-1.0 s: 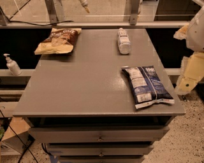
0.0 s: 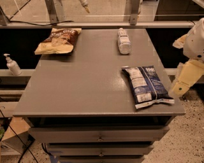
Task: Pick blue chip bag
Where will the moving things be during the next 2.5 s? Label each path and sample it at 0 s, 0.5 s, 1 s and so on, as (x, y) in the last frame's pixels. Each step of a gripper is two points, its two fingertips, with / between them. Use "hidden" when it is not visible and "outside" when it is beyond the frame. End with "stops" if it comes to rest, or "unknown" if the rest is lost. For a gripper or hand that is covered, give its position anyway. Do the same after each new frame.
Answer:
blue chip bag: (147, 86) (147, 86) (147, 86) (146, 86) (143, 84) (143, 76)
robot gripper: (172, 95)/(174, 45) (163, 100)/(168, 56) (154, 105)/(162, 68) (150, 104)/(157, 76) (148, 97)/(152, 84) (150, 81)/(153, 72)

